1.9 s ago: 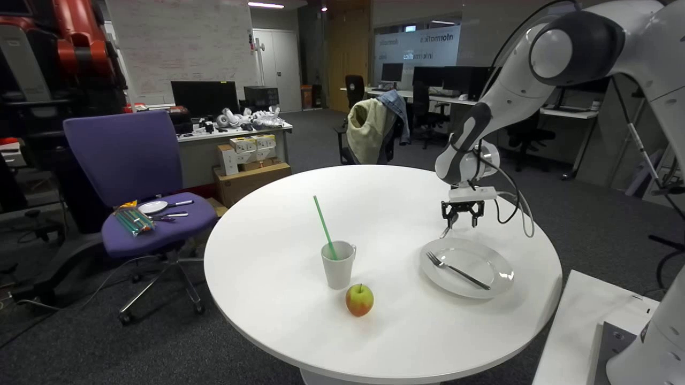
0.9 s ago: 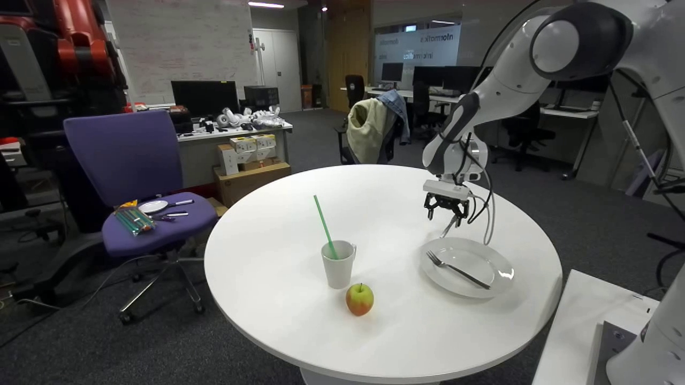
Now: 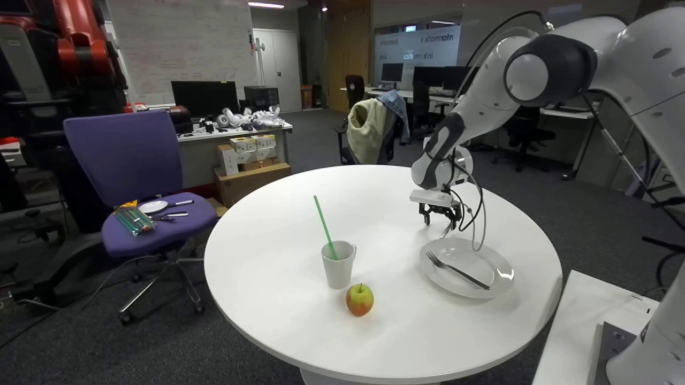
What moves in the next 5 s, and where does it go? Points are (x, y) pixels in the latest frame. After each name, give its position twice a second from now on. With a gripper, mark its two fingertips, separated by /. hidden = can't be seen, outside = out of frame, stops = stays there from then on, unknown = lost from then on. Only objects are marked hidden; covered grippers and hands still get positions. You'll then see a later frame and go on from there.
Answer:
gripper: (453, 229)/(429, 224) (455, 228)/(432, 224) (469, 228)/(444, 225) (480, 225)/(454, 222) (466, 230)/(441, 225) (452, 233)/(439, 230) (440, 231)/(436, 230) (437, 230)/(434, 229) (444, 225)/(441, 225) (447, 227)/(444, 227) (450, 224)/(447, 225)

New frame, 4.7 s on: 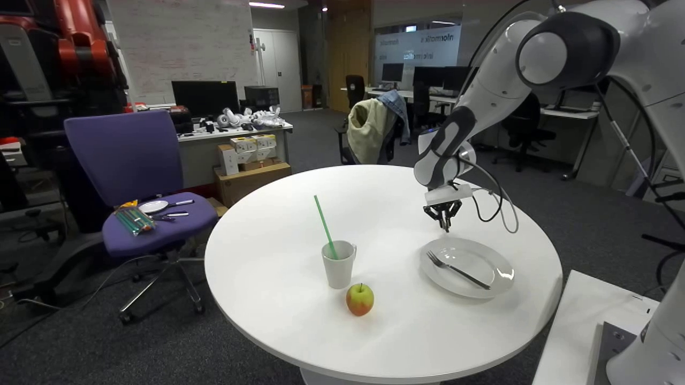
silver table knife: (441, 221) (440, 218) (439, 216) (439, 215) (429, 205) (424, 189) (438, 208) (450, 216) (457, 220) (460, 232) (460, 243)
gripper: (447, 226)/(444, 227) (450, 222)/(447, 223) (448, 220)/(445, 221) (448, 220)/(445, 221) (440, 211)/(437, 212) (436, 193)/(434, 194) (455, 211)/(454, 213) (476, 222)/(475, 223) (476, 225)/(474, 227) (480, 241)/(477, 242) (477, 251)/(475, 253)

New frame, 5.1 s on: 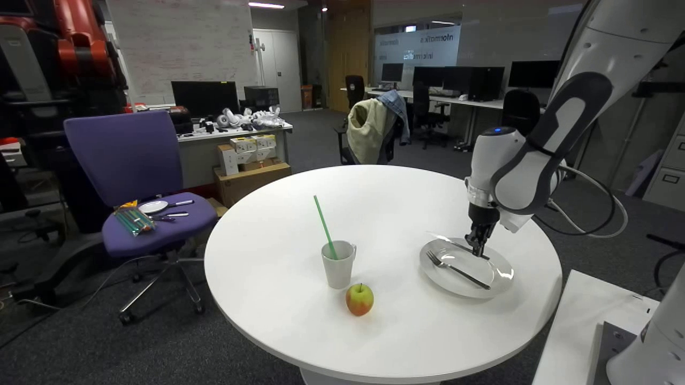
silver table knife: (460, 246) (460, 248) (460, 250) (461, 254) (462, 257) stops
gripper: (478, 252)/(476, 254) (475, 252)/(473, 254) (477, 256)/(475, 258) (480, 259)/(478, 261) (482, 265)/(480, 267) (483, 268)/(481, 271) (481, 272)/(480, 274) (478, 270)/(474, 274) (480, 254)/(469, 267) (470, 208)/(455, 222) (494, 212)/(478, 223)

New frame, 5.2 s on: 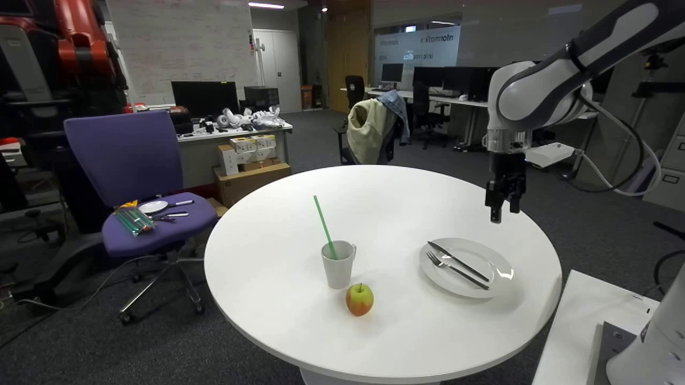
gripper: (512, 212)/(495, 223) (523, 203)/(505, 211) (523, 203)/(505, 211) (514, 206)/(495, 215) (496, 236)/(475, 248) (487, 244)/(467, 255) (486, 241)/(465, 253) (491, 243)/(470, 254) (492, 249)/(470, 260) (489, 249)/(468, 260) (483, 250)/(463, 262)

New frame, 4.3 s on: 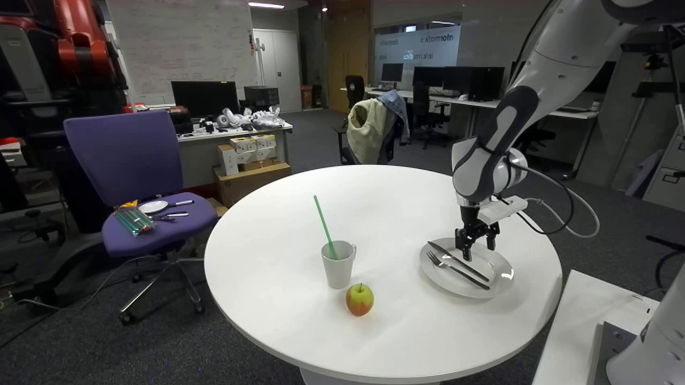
gripper: (490, 249)/(469, 260) (486, 249)/(466, 261) (479, 249)/(460, 261) (473, 252)/(460, 262) stops

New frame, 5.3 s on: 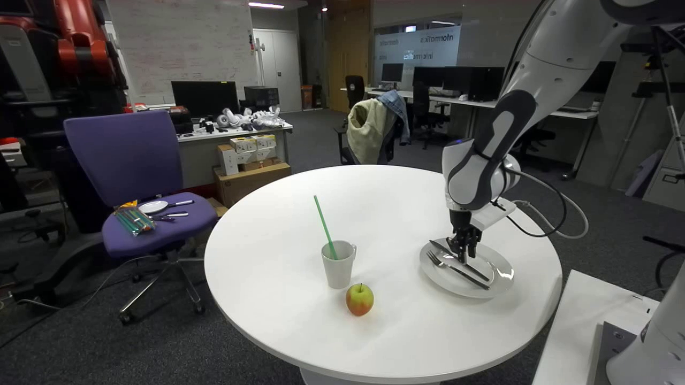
gripper: (471, 256)/(463, 262) (472, 257)/(463, 263) (471, 257)/(463, 264) (469, 261)/(462, 266) (467, 262)/(465, 264) (467, 262)/(465, 263) (460, 256)/(458, 257) (472, 235)/(467, 238) (480, 224)/(465, 234) (480, 232)/(463, 244) (474, 243)/(456, 254)

